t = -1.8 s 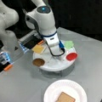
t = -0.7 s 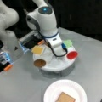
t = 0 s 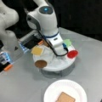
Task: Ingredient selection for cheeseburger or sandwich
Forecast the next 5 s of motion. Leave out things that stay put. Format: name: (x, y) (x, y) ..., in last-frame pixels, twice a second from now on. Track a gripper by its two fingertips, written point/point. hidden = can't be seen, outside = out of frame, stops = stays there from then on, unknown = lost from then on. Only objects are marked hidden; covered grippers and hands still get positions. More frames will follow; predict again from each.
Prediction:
gripper: (58, 56)/(52, 49) (58, 56)/(52, 49) (57, 55)/(52, 47) (55, 53)/(52, 45) (50, 47)/(49, 38) (44, 45)/(46, 35) (39, 44)/(44, 33) (37, 51)/(43, 38) (32, 57)/(39, 44) (28, 64)/(35, 50) (24, 69)/(31, 56)

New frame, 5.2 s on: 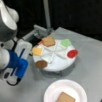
gripper: (25, 69)/(32, 56) (29, 70)/(35, 57) (34, 70)/(40, 58) (37, 70)/(42, 58) (37, 71)/(42, 58) (37, 70)/(42, 58) (37, 70)/(41, 58) (38, 69)/(42, 57) (38, 69)/(42, 57) stops

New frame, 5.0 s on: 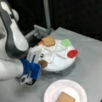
brown burger patty: (41, 64) (41, 64) (42, 63) (42, 63) (40, 62) (38, 58) (37, 55) (42, 63) (47, 70) (57, 77) (62, 82)
gripper: (38, 68)/(43, 57) (39, 67)/(42, 58) (40, 64)/(41, 61) (41, 63)/(41, 62) (39, 62)/(39, 61) (36, 59)/(36, 58) (35, 55)/(35, 55) (37, 61)/(38, 61) (44, 69)/(44, 69) (55, 77)/(56, 76) (60, 83)/(60, 83)

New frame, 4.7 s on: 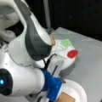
brown burger patty: (61, 80) (63, 84) (64, 87) (66, 90) (66, 95) (65, 98) (65, 100) (65, 100) (65, 100) stops
gripper: (58, 80)/(58, 79) (60, 85)/(61, 85) (61, 87)/(61, 86) (63, 90)/(64, 89) (64, 94)/(64, 93) (63, 98)/(64, 98) (64, 99)/(64, 98) (64, 100)/(64, 100) (65, 100)/(65, 100) (65, 100)/(65, 100) (64, 100)/(64, 100)

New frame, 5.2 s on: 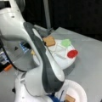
brown burger patty: (64, 100) (64, 100) (66, 100) (67, 100) (68, 99) (69, 98) stops
gripper: outside/(64, 100) outside/(64, 100) (65, 100)/(65, 100) (65, 100)/(65, 100) outside/(67, 95) outside/(67, 93) outside/(64, 91) outside/(65, 88) (55, 91)/(64, 76) (55, 74)/(64, 60) (51, 61)/(61, 50)

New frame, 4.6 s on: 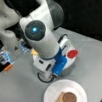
gripper: (55, 71)/(64, 58) (49, 59)/(59, 49) (49, 53)/(58, 43) (50, 53)/(59, 44) (51, 53)/(60, 45) (52, 52)/(61, 45) (51, 55)/(59, 47) (50, 54)/(58, 47) (50, 55)/(58, 47) (50, 57)/(57, 49) (50, 58)/(58, 50)

